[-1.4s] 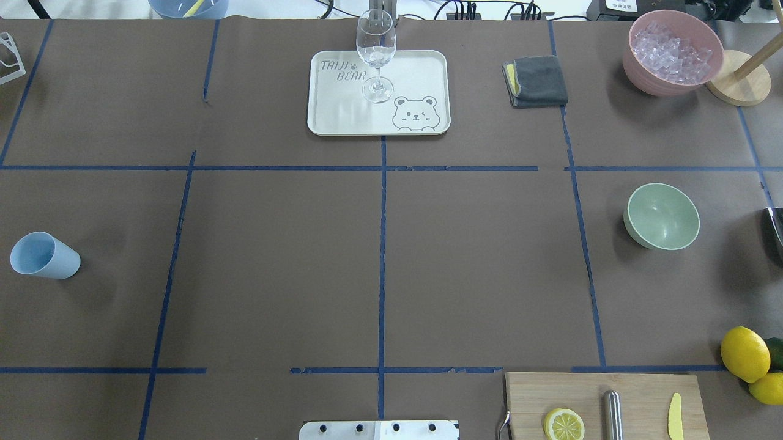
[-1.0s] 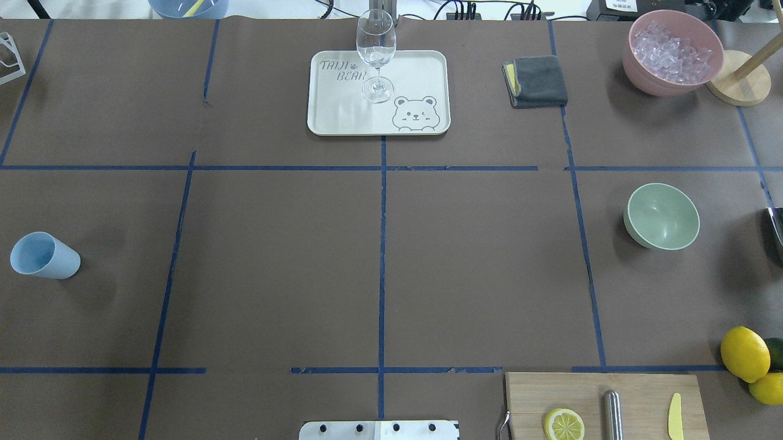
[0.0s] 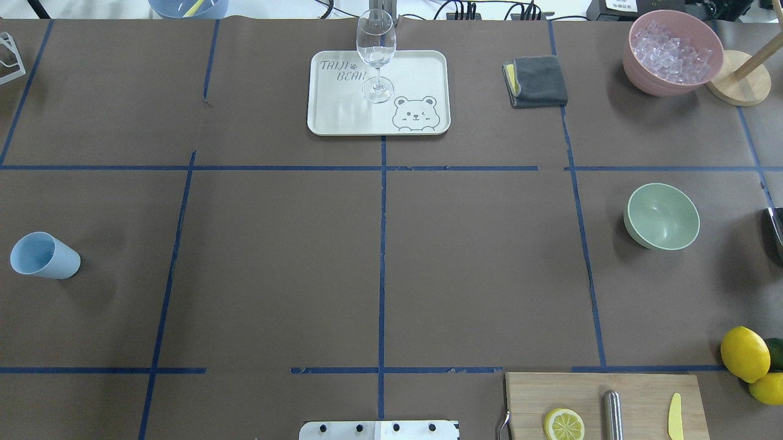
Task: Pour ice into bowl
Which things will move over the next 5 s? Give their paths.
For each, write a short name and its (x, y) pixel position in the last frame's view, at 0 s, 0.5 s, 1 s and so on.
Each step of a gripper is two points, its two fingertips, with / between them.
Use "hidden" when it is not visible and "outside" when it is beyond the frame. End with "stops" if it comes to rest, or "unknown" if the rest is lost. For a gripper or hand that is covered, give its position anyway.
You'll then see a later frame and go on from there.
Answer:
green bowl: (662, 216) (662, 216) (662, 216) (662, 216) (662, 216) (662, 216) (662, 216) (655, 214) (595, 180) (485, 201) (373, 226)
robot's right gripper: outside (773, 185)/outside (703, 197)/(742, 189) (673, 206)/(715, 204) (665, 217)/(707, 215) (672, 221)/(702, 220) (681, 223)/(689, 223) (668, 211)/(671, 211) (621, 191)/(623, 192) (520, 204)/(523, 205) (405, 243)/(408, 244)

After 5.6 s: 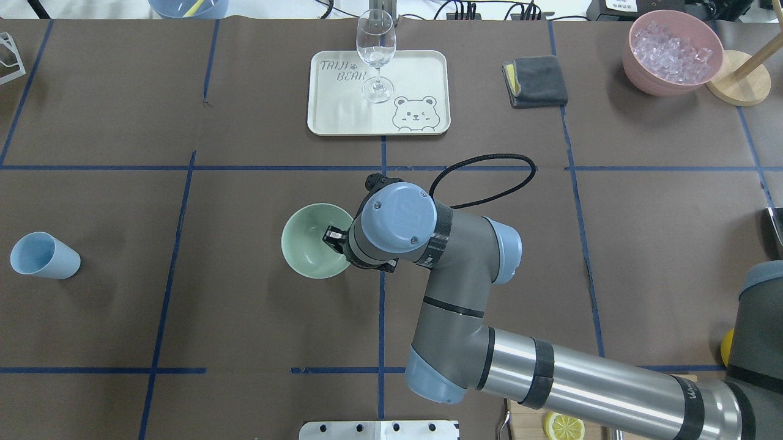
robot's left gripper: outside outside outside outside outside outside outside outside outside/(9, 241) outside/(37, 260) (6, 276)/(55, 277)
robot's right gripper: (353, 257)/(355, 258) (350, 261)/(352, 262) (340, 256)/(360, 265) (367, 208)/(410, 233) (454, 193)/(497, 218) (484, 203)/(527, 226) (512, 216)/(552, 237) stops

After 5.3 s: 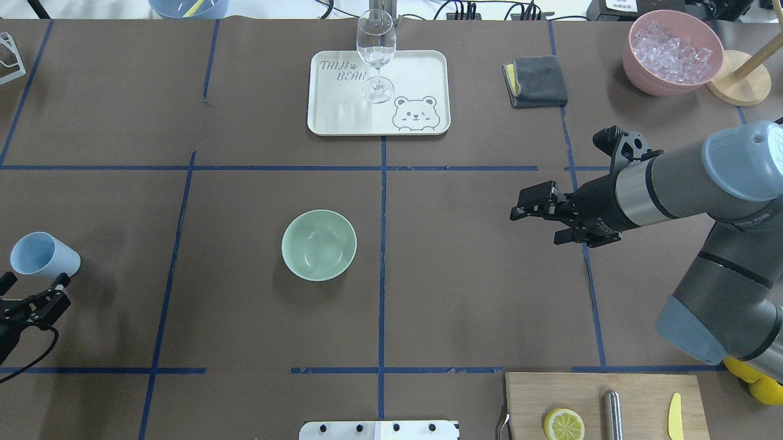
light blue cup: (45, 255) (45, 255) (45, 255) (45, 255) (46, 254) (42, 253) (37, 252) (57, 239) (90, 219) (156, 206) (214, 196)
robot's left gripper: (18, 275)/(68, 276) (30, 274)/(78, 274) (24, 269)/(72, 268) (35, 269)/(82, 269) (23, 259)/(71, 256) (26, 255)/(73, 251) (29, 252)/(74, 249) (33, 240)/(67, 238) (98, 215)/(132, 217) (185, 195)/(220, 204) (201, 183)/(238, 197)
robot's right gripper: (513, 216)/(553, 238) (514, 215)/(554, 237) (515, 214)/(555, 236) (515, 214)/(555, 236) (515, 213)/(555, 235) (514, 212)/(554, 235) (515, 210)/(555, 232) (516, 206)/(556, 229) (521, 201)/(561, 224) (526, 199)/(566, 222) (527, 198)/(567, 222)

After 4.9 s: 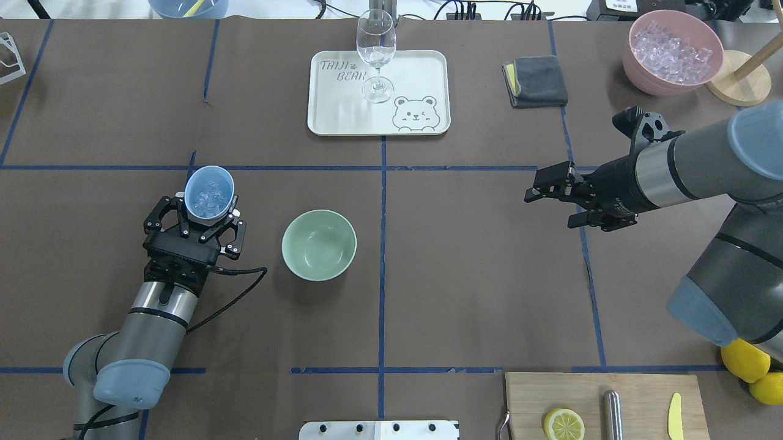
light blue cup: (209, 196) (238, 200) (278, 212) (278, 219) (276, 224) (273, 229) (251, 224) (228, 220) (166, 219) (120, 221) (86, 225)
clear ice cubes: (210, 200) (234, 203) hidden hidden hidden (322, 249) stops
robot's left gripper: (200, 185)/(236, 198) (224, 188)/(258, 203) (260, 192)/(279, 213) (269, 189)/(269, 211) (276, 200)/(264, 218) (284, 209)/(267, 225) (272, 197)/(261, 215) (208, 193)/(229, 215) (152, 203)/(188, 219) (112, 212)/(150, 222) (82, 221)/(118, 226)
robot's right gripper: (527, 198)/(567, 222) (527, 198)/(567, 221) (530, 199)/(570, 223) (531, 200)/(571, 224) (537, 201)/(576, 225) (538, 201)/(577, 225) (539, 198)/(578, 222) (541, 194)/(580, 218) (544, 186)/(582, 211) stops

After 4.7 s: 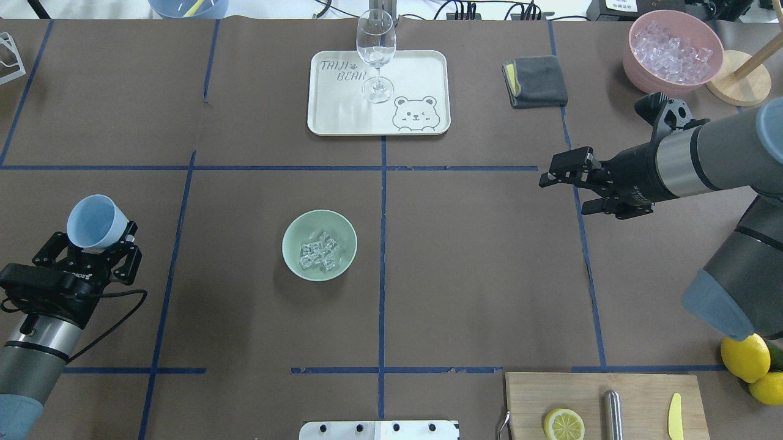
light blue cup: (98, 222) (75, 229) (52, 235) (44, 234) (48, 235) (54, 237) (59, 239) (60, 242) (61, 243) (53, 246) (51, 247)
robot's left gripper: (98, 216)/(135, 224) (66, 227)/(102, 232) (53, 233)/(88, 235) (45, 232)/(79, 234) (51, 235)/(85, 236) (57, 236)/(90, 238) (60, 238)/(93, 239) (58, 242)/(101, 245) (53, 244)/(98, 249) (18, 261)/(65, 271) (2, 293)/(45, 310)

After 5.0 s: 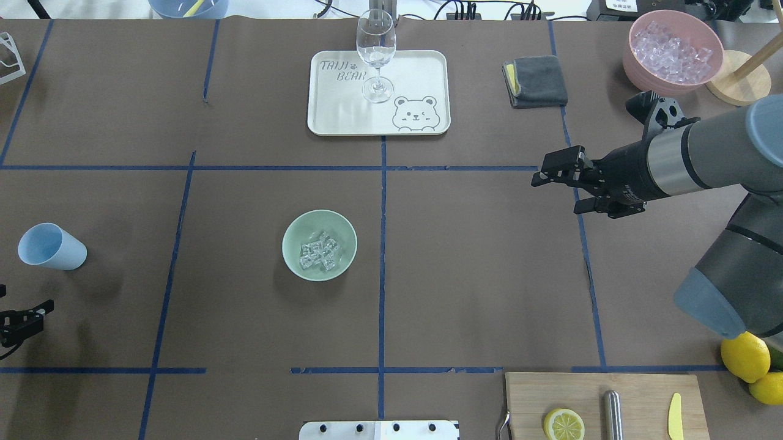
green bowl: (319, 244) (319, 244) (319, 244) (319, 244) (319, 244) (319, 244) (318, 244) (417, 212) (550, 203) (642, 220) (653, 232)
clear ice cubes: (319, 252) (319, 252) (319, 252) (319, 252) (319, 252) (319, 252) (319, 252) (411, 223) (538, 214) (627, 229) (637, 240)
robot's left gripper: outside/(42, 311) outside outside outside outside outside outside outside outside outside outside
robot's right gripper: (531, 182)/(570, 207) (476, 186)/(519, 210) (391, 236)/(439, 254) (335, 239)/(380, 255) (332, 240)/(374, 254) (349, 252)/(363, 257) (358, 249)/(361, 250) (454, 223)/(457, 224) (583, 207)/(586, 207) (671, 221)/(674, 220) (681, 234)/(684, 234)

